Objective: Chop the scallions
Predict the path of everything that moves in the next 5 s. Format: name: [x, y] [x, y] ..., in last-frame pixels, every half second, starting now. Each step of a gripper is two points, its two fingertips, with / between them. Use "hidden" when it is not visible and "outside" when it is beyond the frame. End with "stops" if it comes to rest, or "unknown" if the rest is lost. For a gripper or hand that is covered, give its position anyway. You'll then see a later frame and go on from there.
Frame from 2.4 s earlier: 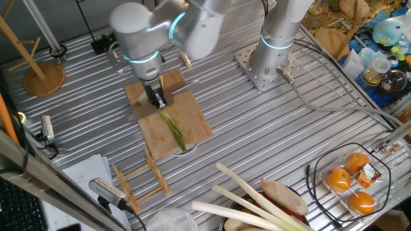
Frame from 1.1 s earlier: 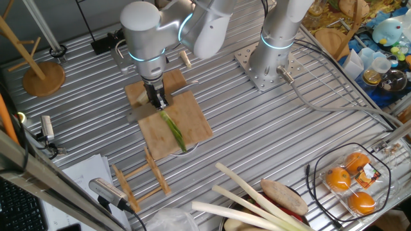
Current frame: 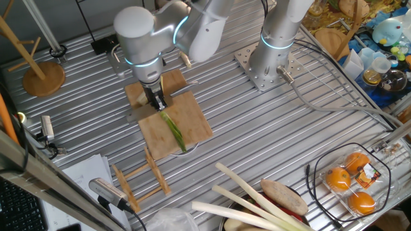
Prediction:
steel cleaver: [158, 105] [158, 105] [158, 106] [156, 108] [156, 107] [156, 106] [157, 104] [161, 110] [165, 115] [170, 117] [174, 119]
gripper: [159, 110]/[159, 110] [159, 110]/[159, 110] [161, 109]/[161, 109] [158, 112]/[158, 112] [156, 112]/[156, 112] [156, 111]/[156, 111] [157, 109]/[157, 109] [162, 112]/[162, 112] [171, 127]/[171, 127] [171, 128]/[171, 128] [176, 123]/[176, 123]

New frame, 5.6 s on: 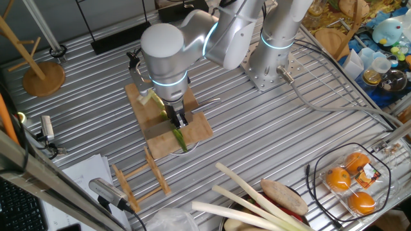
steel cleaver: [176, 122] [176, 121] [176, 119] [176, 116] [175, 114] [175, 110] [174, 106] [172, 103] [171, 100] [171, 100] [174, 103]
green scallion stalk: [173, 130] [173, 130] [174, 129] [175, 129] [176, 128] [175, 127] [174, 125] [171, 121] [170, 118] [170, 119] [171, 122]
gripper: [178, 126]/[178, 126] [178, 125]/[178, 125] [178, 125]/[178, 125] [178, 121]/[178, 120] [177, 117]/[177, 117] [177, 111]/[177, 111] [176, 109]/[176, 108] [174, 106]/[174, 106] [173, 103]/[173, 103] [173, 102]/[173, 102] [178, 106]/[177, 105]

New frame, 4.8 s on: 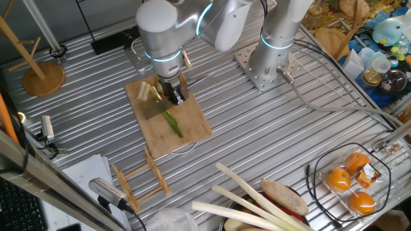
steel cleaver: [173, 101] [176, 105] [177, 108] [176, 107] [175, 107] [173, 108] [170, 110] [169, 112] stops
gripper: [176, 104]/[175, 104] [179, 111]/[179, 110] [178, 111]/[178, 110] [177, 113]/[177, 113] [177, 110]/[177, 110] [175, 111]/[175, 111] [172, 114]/[171, 113] [170, 116]/[170, 115] stops

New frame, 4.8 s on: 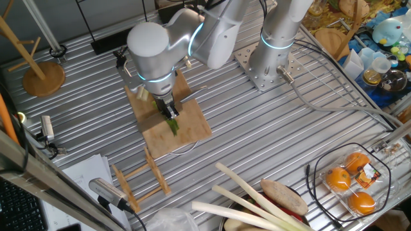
green scallion stalk: [171, 123] [172, 122] [172, 121] [174, 121] [178, 125] stops
gripper: [169, 117]/[169, 117] [167, 117]/[167, 117] [168, 117]/[168, 116] [172, 114]/[172, 114] [174, 112]/[174, 112] [174, 112]/[174, 112] [176, 111]/[176, 111] [176, 112]/[176, 111] [175, 112]/[175, 112] [178, 114]/[178, 114] [173, 111]/[172, 111]

